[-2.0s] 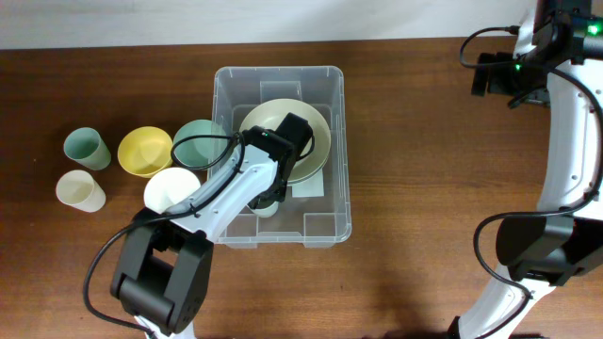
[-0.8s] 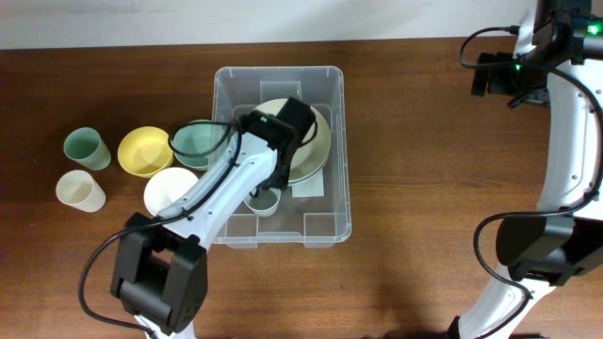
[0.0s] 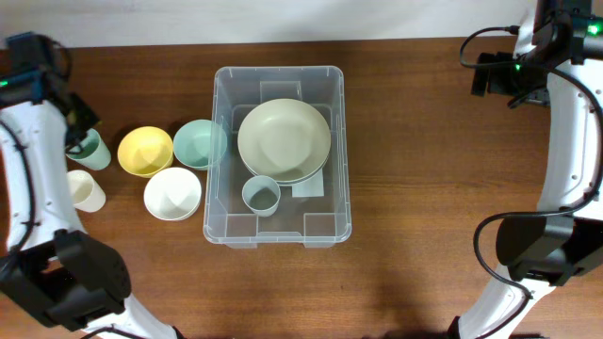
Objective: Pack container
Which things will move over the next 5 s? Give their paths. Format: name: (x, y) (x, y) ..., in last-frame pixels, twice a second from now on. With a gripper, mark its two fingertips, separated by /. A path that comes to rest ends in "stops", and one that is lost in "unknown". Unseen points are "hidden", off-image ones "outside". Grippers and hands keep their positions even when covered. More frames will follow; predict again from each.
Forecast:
cream cup: (81, 190) (81, 190) (81, 190) (81, 193) (79, 198) (67, 191) (142, 146) hidden (260, 191) stops
robot's left gripper: (73, 139)/(73, 139) (59, 174)/(72, 164) (73, 197)/(96, 177) (82, 194)/(95, 183) (92, 197)/(98, 193) (84, 187)/(85, 187) (158, 129)/(159, 129) (261, 157)/(262, 157) (270, 186)/(271, 186) (264, 183)/(285, 185) (177, 110)/(207, 106)

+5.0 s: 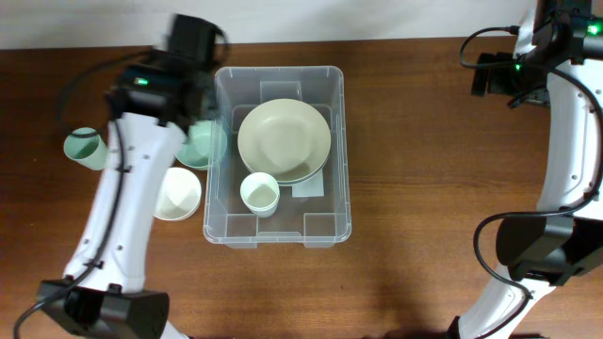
green cup: (87, 149) hidden (87, 149) (87, 149) (80, 140) (121, 117) (193, 137) (245, 171) (264, 186) (262, 188) (260, 190)
robot's left gripper: (177, 110)/(207, 106) (52, 102)/(85, 85) (82, 131)/(111, 118) (95, 149)/(119, 136) (106, 146)/(106, 146) (127, 108)/(128, 107) (246, 147)/(248, 147) (283, 183)/(284, 183) (277, 184)/(278, 185) (272, 181)/(273, 181) (266, 179)/(280, 182)

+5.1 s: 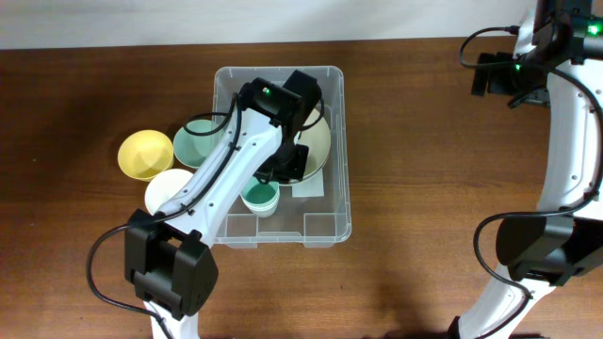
green cup: (259, 190) hidden hidden hidden (242, 186) (245, 186) hidden hidden (258, 191) stops
robot's left gripper: (274, 178)/(279, 179) (296, 195)/(296, 195) (283, 199)/(283, 199) (278, 196)/(278, 196) (269, 202)/(269, 202) (274, 202)/(274, 202) (286, 199)/(286, 199) (270, 109)/(271, 109) (94, 106)/(94, 106) (96, 138)/(115, 123) (116, 170)/(134, 155)

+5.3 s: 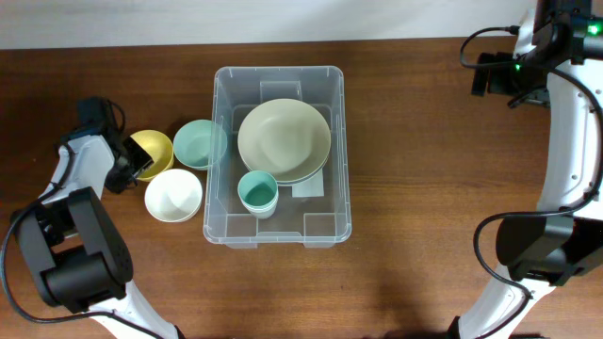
grey cup: (261, 198) (261, 198) (261, 198) (261, 198) (263, 200) (267, 203) (272, 206) (272, 206) (272, 206) (284, 196) (282, 189)
cream cup: (259, 194) (259, 194) (259, 194) (259, 194) (262, 196) (266, 199) (270, 202) (271, 202) (271, 202) (283, 192) (281, 184)
green cup: (258, 191) (258, 191) (258, 191) (258, 191) (261, 193) (266, 195) (270, 198) (271, 199) (271, 199) (283, 188) (281, 180)
yellow bowl: (146, 155) (133, 131) (120, 107) (228, 132) (292, 161) (305, 184) (319, 206) (321, 211) (321, 211) (331, 197) (330, 190)
clear plastic bin: (278, 155) (278, 155) (278, 155) (278, 155) (280, 157) (284, 159) (288, 162) (289, 162) (289, 162) (295, 152) (295, 145)
stack of beige plates: (284, 141) (284, 141) (284, 141) (284, 141) (285, 142) (287, 144) (289, 146) (289, 146) (289, 146) (292, 136) (292, 129)
robot's left gripper: (124, 182)/(142, 167) (132, 175)/(133, 174) (95, 143)/(95, 143) (214, 123)/(214, 123) (286, 184)/(286, 184) (301, 202)/(302, 203) (292, 151)/(307, 154) (202, 111)/(233, 105) (207, 124)/(232, 118) (220, 118)/(223, 117) (222, 106)/(225, 105)

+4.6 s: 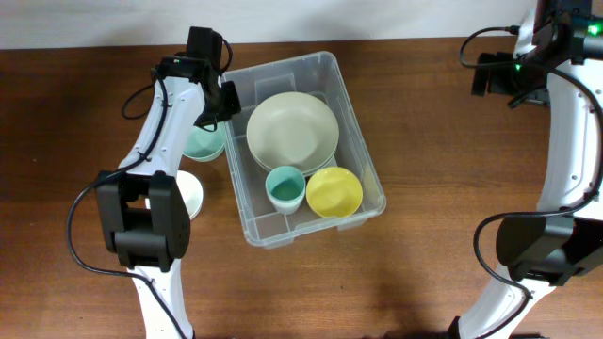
grey cup: (286, 194) (280, 188) (272, 186) (270, 185) (265, 185) (260, 184) (260, 184) (260, 184) (260, 184) (261, 181) (263, 178)
cream cup: (285, 189) (279, 184) (271, 182) (269, 180) (264, 180) (259, 179) (259, 179) (259, 179) (259, 179) (260, 176) (262, 173)
green cup: (285, 186) (279, 180) (271, 178) (269, 175) (264, 176) (258, 175) (258, 175) (258, 175) (258, 175) (259, 172) (261, 169)
yellow bowl: (334, 193) (328, 190) (320, 193) (318, 194) (314, 189) (310, 181) stops
mint green bowl: (201, 137) (201, 137) (201, 137) (201, 137) (196, 137) (183, 140) stops
clear plastic bin: (297, 150) (294, 145) (289, 143) (287, 144) (280, 143) (268, 140) (268, 140) (268, 140) (268, 140) (273, 137) (279, 135)
stack of beige plates: (292, 134) (291, 129) (290, 127) (289, 128) (282, 127) (268, 124) (267, 123) (267, 123) (267, 123) (274, 122) (283, 121)
robot's left gripper: (221, 115)/(224, 114) (222, 104)/(226, 103) (223, 93)/(226, 93) (212, 88)/(240, 89) (183, 91)/(212, 88) (162, 93)/(187, 87) (174, 87)/(174, 87) (183, 88)/(183, 88) (182, 93)/(182, 93) (198, 82)/(198, 82) (220, 81)/(220, 81)

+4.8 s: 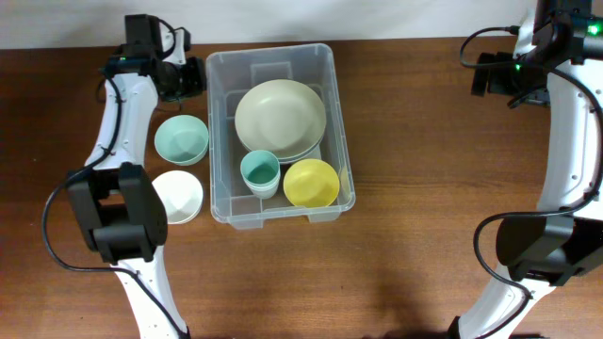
mint green bowl: (182, 140) (182, 140) (182, 140) (178, 143) (173, 146) (168, 146) stops
stack of beige plates: (281, 121) (287, 121) (293, 121) stops
robot's left gripper: (208, 82)/(208, 82) (210, 84)/(213, 83) (162, 127)/(182, 114) (158, 150)/(180, 138) (164, 162)/(185, 150) (175, 155)/(175, 154) (151, 138)/(151, 138) (140, 129)/(140, 129) (133, 138)/(135, 137) (122, 162)/(149, 144) (137, 166)/(160, 151)

